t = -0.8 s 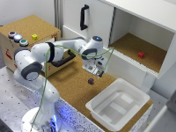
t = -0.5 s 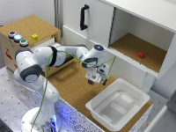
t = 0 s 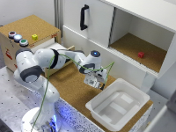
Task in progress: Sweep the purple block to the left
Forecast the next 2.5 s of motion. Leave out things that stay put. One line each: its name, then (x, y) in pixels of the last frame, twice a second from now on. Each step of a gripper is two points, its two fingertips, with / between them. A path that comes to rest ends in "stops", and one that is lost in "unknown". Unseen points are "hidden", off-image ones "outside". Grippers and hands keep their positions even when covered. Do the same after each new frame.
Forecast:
gripper: (99, 82)/(91, 79) (94, 81)/(93, 80) (93, 80)/(93, 80) (93, 80)/(93, 80) (91, 78)/(91, 78) (88, 76)/(88, 76)

